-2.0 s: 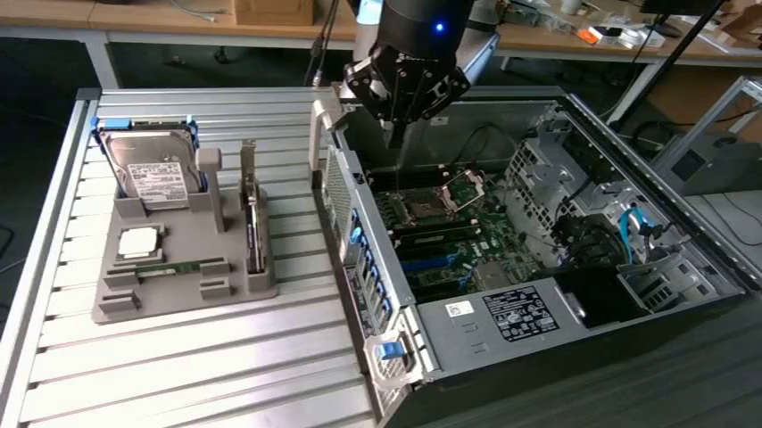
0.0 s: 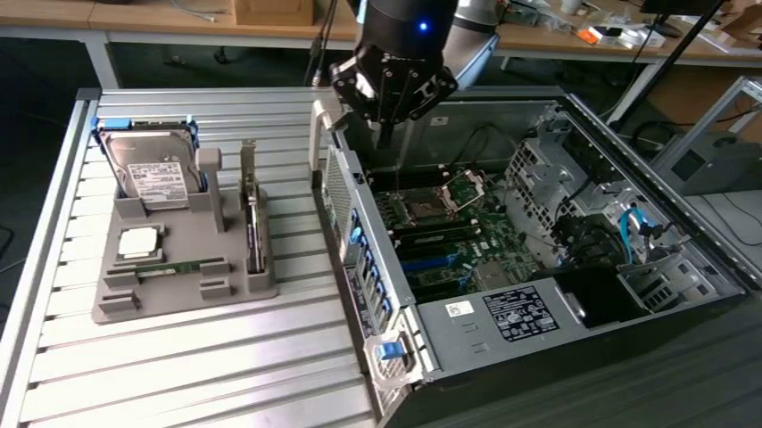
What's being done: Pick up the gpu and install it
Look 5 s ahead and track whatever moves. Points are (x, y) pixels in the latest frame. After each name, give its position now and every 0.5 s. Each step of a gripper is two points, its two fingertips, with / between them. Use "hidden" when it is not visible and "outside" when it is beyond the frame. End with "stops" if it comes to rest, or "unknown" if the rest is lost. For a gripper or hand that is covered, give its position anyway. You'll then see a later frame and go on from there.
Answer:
gripper: (380, 143)/(379, 143) (378, 143)/(377, 143) (376, 143)/(375, 143) (374, 144)/(373, 144) (371, 144)/(371, 144) (369, 144)/(368, 144) (366, 144)/(366, 144) (363, 144)/(363, 144) (361, 144)/(361, 144) stops

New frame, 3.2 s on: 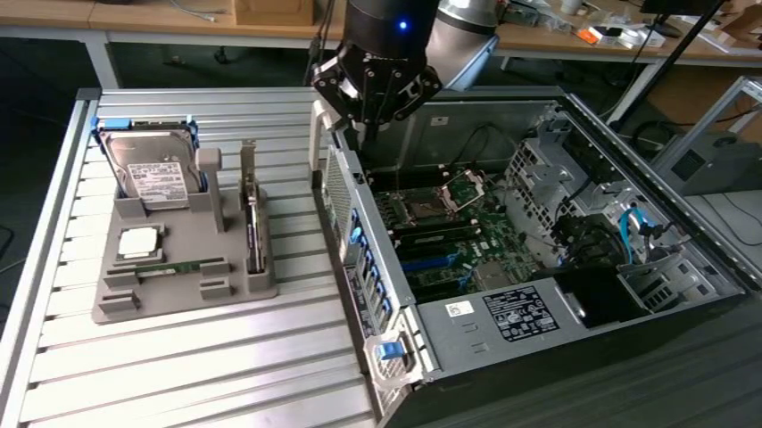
gripper: (365, 144)/(365, 144) (363, 144)/(362, 144) (360, 144)/(360, 144) (357, 144)/(357, 144) (355, 145)/(354, 145) (352, 145)/(352, 145) (350, 145)/(349, 145) (348, 145)/(347, 145) (346, 145)/(345, 145) stops

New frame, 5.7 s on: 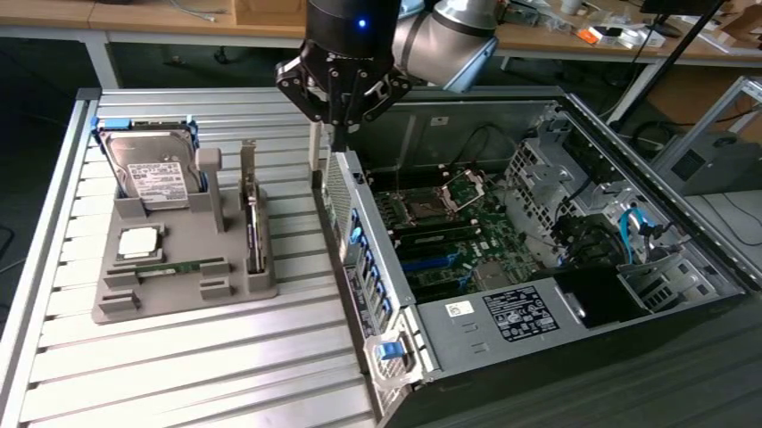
gripper: (337, 146)/(337, 146) (335, 146)/(334, 146) (332, 146)/(331, 146) (329, 146)/(328, 146) (326, 146)/(325, 146) (323, 146)/(322, 146) (319, 147)/(318, 147) (316, 147)/(316, 147) (314, 147)/(313, 147) stops

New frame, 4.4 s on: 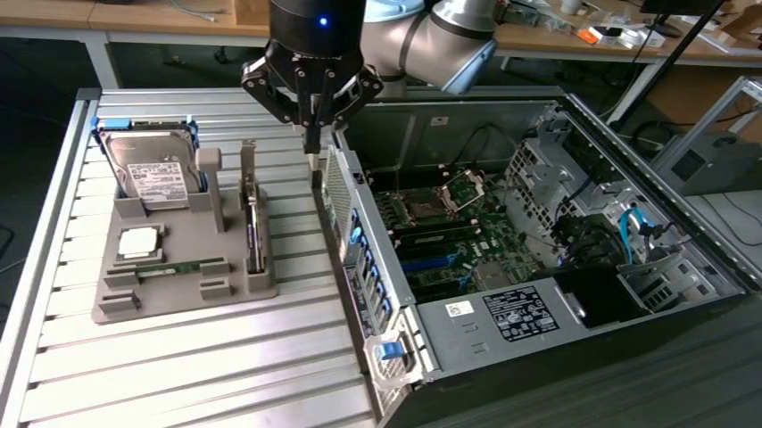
gripper: (311, 147)/(310, 147) (308, 147)/(308, 147) (305, 147)/(305, 147) (302, 147)/(301, 148) (299, 148)/(298, 148) (295, 148)/(295, 148) (291, 148)/(291, 148) (287, 148)/(287, 148) (283, 149)/(283, 149) (280, 149)/(279, 149) (276, 149)/(275, 149)

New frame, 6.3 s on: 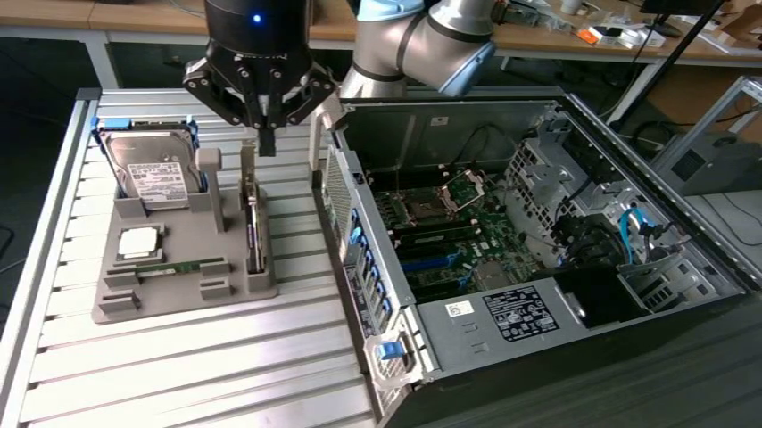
gripper: (267, 149)/(267, 149) (263, 150)/(263, 150) (259, 150)/(259, 150) (255, 150)/(255, 150) (254, 150)/(253, 150) (254, 150)/(253, 150) (254, 150)/(253, 150) (256, 150)/(251, 150) (267, 150)/(240, 150) (270, 149)/(236, 150) (273, 149)/(233, 149)

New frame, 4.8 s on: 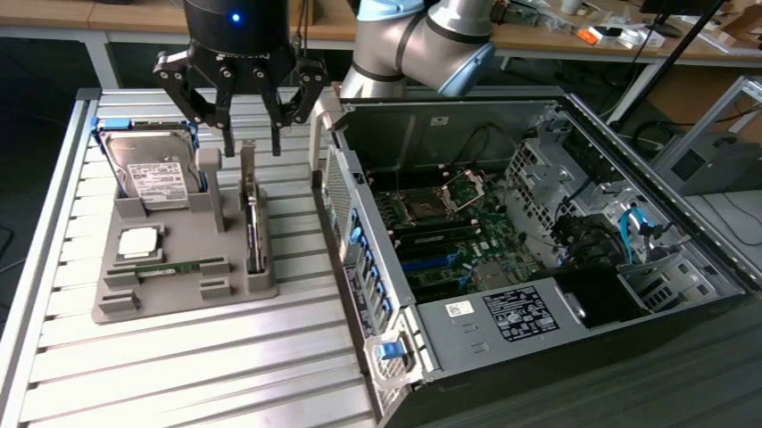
gripper: (273, 149)/(233, 149) (273, 149)/(233, 150) (273, 151)/(232, 152) (273, 153)/(232, 154) (272, 155)/(232, 156) (272, 157)/(232, 158) (272, 159)/(232, 160) (272, 161)/(232, 162) stops

